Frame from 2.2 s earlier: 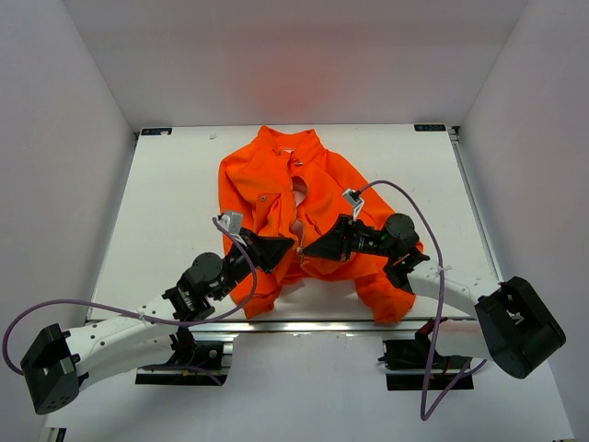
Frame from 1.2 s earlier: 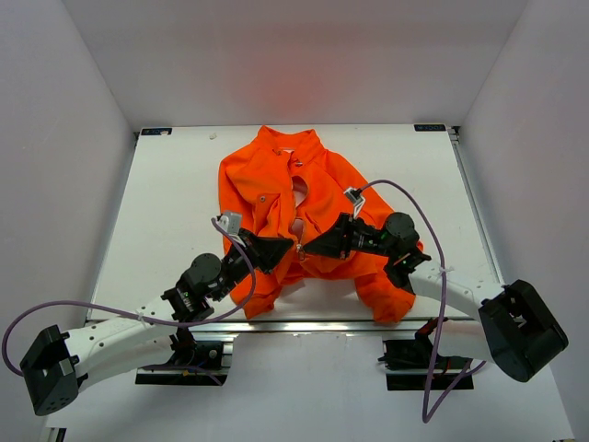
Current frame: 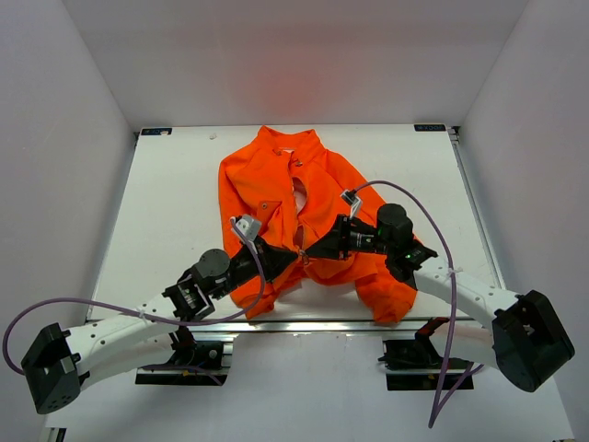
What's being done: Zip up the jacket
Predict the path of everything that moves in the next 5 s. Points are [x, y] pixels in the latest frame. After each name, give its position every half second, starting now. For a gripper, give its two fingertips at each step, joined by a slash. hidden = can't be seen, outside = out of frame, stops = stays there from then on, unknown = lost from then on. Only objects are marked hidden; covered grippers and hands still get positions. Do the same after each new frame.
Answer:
robot's left gripper: [297, 254]/[297, 254] [301, 265]/[301, 265] [301, 271]/[301, 271] [302, 272]/[302, 272] [301, 273]/[301, 274] stops
robot's right gripper: [305, 250]/[305, 250] [307, 261]/[307, 261] [308, 266]/[311, 266] [307, 255]/[319, 253] [311, 274]/[330, 254] [309, 295]/[322, 276] [301, 289]/[311, 276] [299, 287]/[307, 276] [301, 290]/[310, 278] [307, 282]/[309, 281] [308, 280]/[308, 280]

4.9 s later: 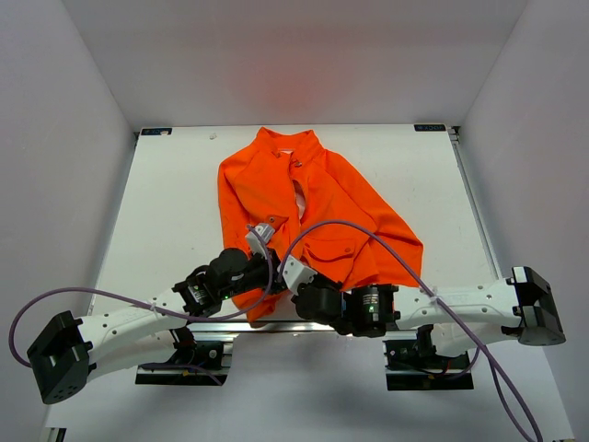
robot's left gripper: [301, 277]/[301, 277] [302, 278]/[302, 278] [301, 279]/[301, 279] [296, 275]/[302, 278] [279, 281]/[300, 286] [293, 299]/[307, 302] [293, 280]/[306, 279] [294, 271]/[301, 269] [294, 272]/[294, 272] [285, 279]/[285, 279] [273, 284]/[273, 284]
robot's right gripper: [309, 280]/[309, 280] [307, 280]/[307, 280] [307, 280]/[307, 280] [308, 281]/[308, 281] [301, 289]/[301, 289] [305, 280]/[305, 280] [306, 278]/[306, 278] [306, 278]/[306, 278] [308, 273]/[308, 273] [303, 259]/[303, 259] [304, 220]/[304, 220]

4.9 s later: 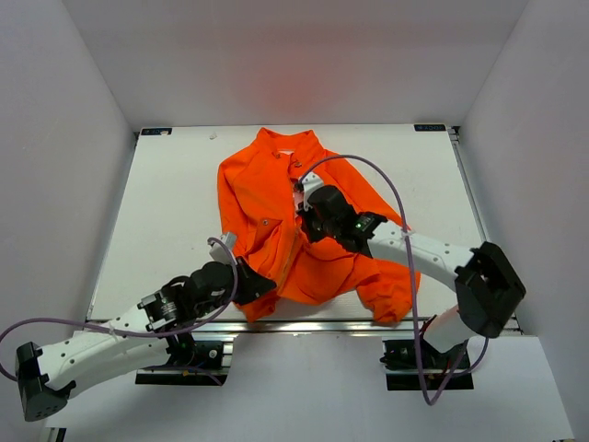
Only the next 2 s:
robot's left gripper: [275, 284]/[275, 284] [266, 289]/[266, 289] [260, 292]/[260, 292] [243, 313]/[263, 301] [235, 268]/[263, 256]
robot's right gripper: [303, 227]/[303, 227] [308, 178]/[308, 178] [297, 145]/[297, 145] [297, 148]/[302, 146] [317, 122]/[344, 115]

